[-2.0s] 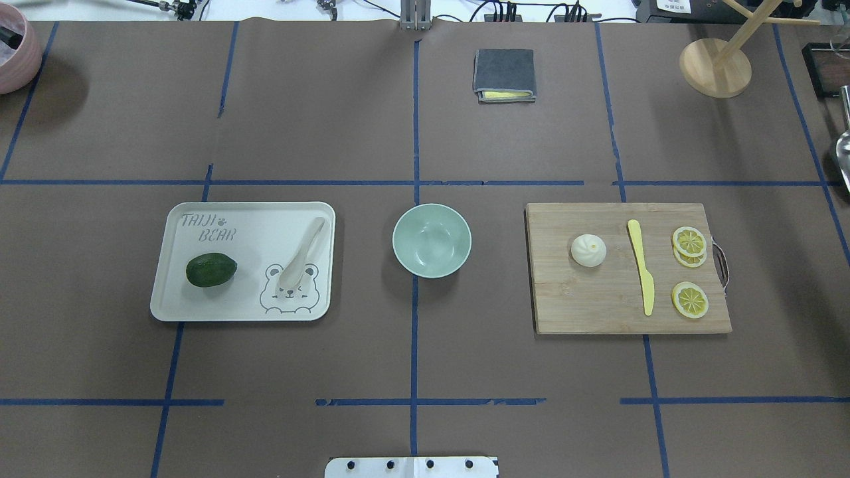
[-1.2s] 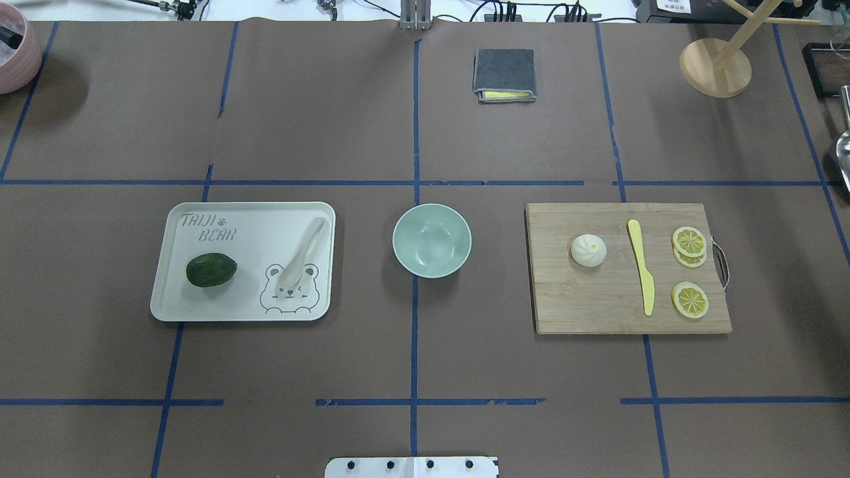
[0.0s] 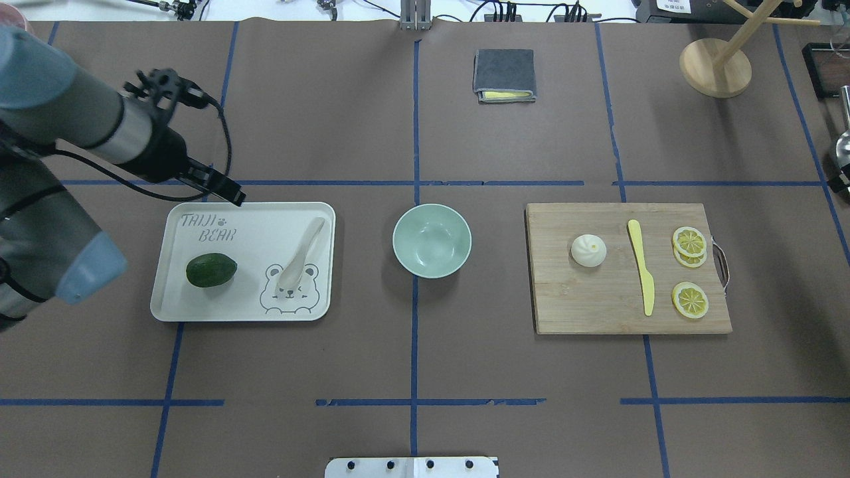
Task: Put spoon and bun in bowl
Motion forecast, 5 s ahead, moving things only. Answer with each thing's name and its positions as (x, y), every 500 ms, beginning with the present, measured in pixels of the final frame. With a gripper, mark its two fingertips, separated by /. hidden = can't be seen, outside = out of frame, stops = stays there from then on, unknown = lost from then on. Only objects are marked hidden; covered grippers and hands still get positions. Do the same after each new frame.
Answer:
white soup spoon: (300, 256) (300, 256) (300, 256) (300, 256) (302, 252) (305, 246) (351, 225) (412, 219) (432, 225) stops
robot's left gripper: (199, 182)/(239, 200) (265, 216)/(302, 236) (279, 233)/(312, 252) (290, 236)/(320, 254) (300, 242)/(316, 252) (309, 241)/(315, 245) (352, 213)/(360, 216) (427, 205)/(436, 206) (432, 210)/(442, 211) (388, 187)/(427, 190) (323, 169)/(365, 175)
robot's right gripper: (833, 187)/outside (825, 192)/outside (815, 195)/outside (813, 197)/outside (813, 198)/outside (813, 198)/outside (812, 197)/outside (799, 192)/(843, 189) (773, 198)/(815, 194) (695, 211)/(737, 214) (580, 222)/(623, 233)

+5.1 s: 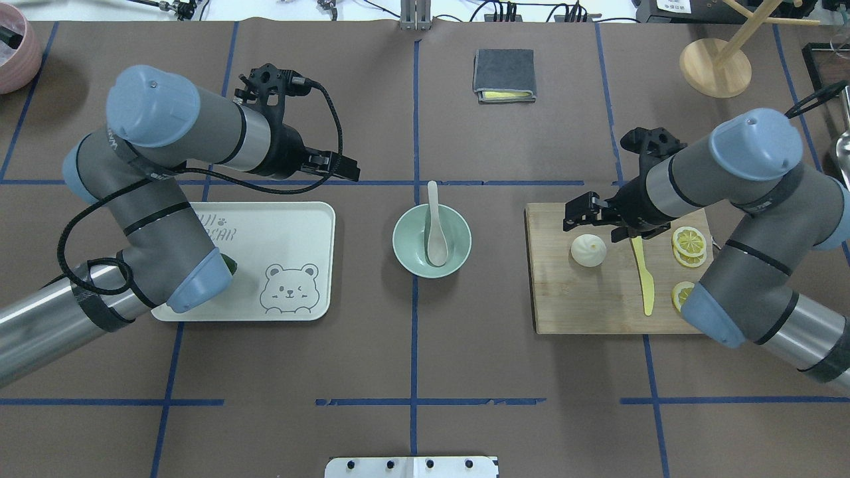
white steamed bun: (588, 250) (588, 250) (580, 251) (555, 244) (514, 241) (470, 240) (426, 239) (418, 242) (415, 245) stops
robot's left gripper: (317, 168)/(358, 175) (308, 170)/(350, 177) (308, 171)/(350, 178) (302, 168)/(345, 175) (258, 158)/(301, 165) (243, 155)/(286, 161) (239, 157)/(282, 163) (237, 158)/(281, 164) (200, 168)/(243, 178) (95, 152)/(136, 177) outside
robot's right gripper: (568, 226)/(612, 236) (559, 247)/(601, 254) (571, 251)/(584, 252) (554, 245)/(561, 246) (471, 238)/(477, 240) (431, 244)/(436, 246) (425, 238)/(434, 241) (410, 227)/(454, 241) (480, 216)/(527, 232) (631, 199)/(678, 209) (791, 200)/(838, 199)

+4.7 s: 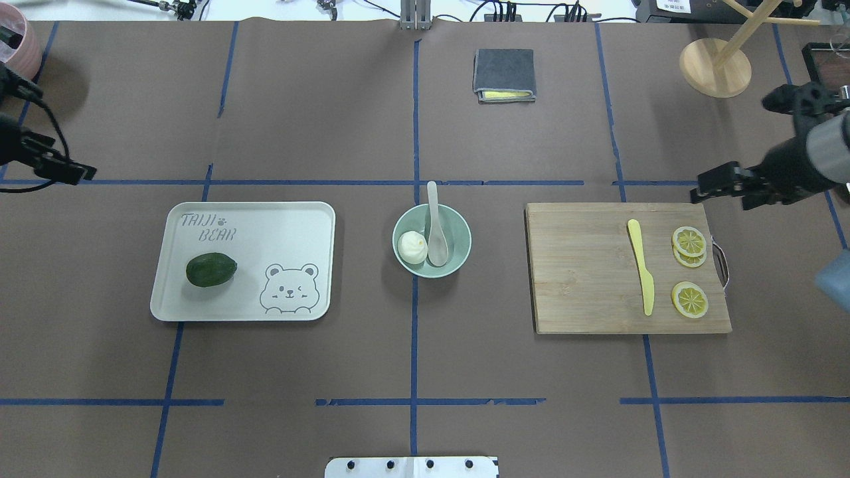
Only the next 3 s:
robot's left gripper: (53, 147)/(92, 175) outside outside outside outside outside outside
robot's right gripper: (689, 198)/(737, 204) (833, 200)/outside outside outside outside outside outside

